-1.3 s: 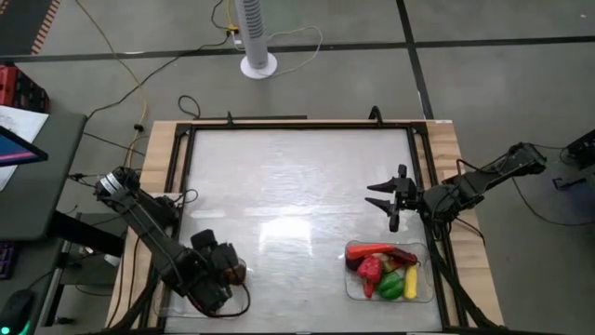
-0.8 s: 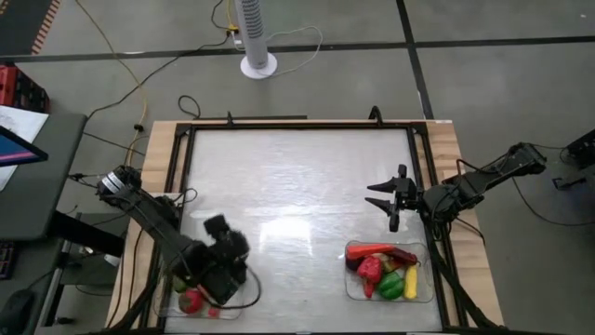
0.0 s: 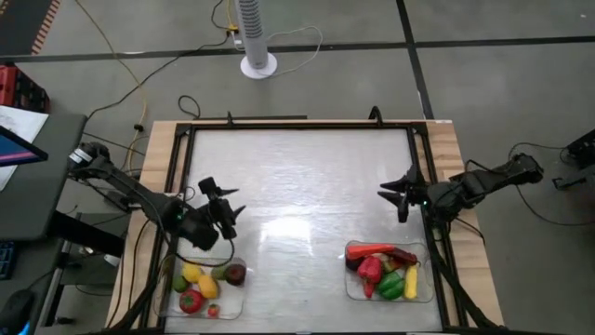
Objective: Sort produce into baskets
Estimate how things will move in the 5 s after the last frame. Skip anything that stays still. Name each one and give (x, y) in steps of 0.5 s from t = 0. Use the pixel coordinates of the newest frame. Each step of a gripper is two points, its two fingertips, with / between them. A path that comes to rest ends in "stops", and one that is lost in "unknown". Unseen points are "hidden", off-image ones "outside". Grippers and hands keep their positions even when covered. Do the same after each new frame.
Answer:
robot's left gripper: (240, 192)/(246, 206) (238, 186)/(241, 199) (234, 171)/(238, 181) (237, 170)/(240, 177) (239, 177)/(241, 185) (237, 173)/(240, 181) (230, 169)/(234, 175) (232, 173)/(236, 178) (232, 173)/(236, 178) (231, 170)/(234, 174) (230, 169)/(233, 173)
robot's right gripper: (377, 194)/(380, 187) (377, 190)/(380, 183) (382, 183)/(384, 176) (376, 181)/(378, 173) (374, 185)/(376, 176) stops

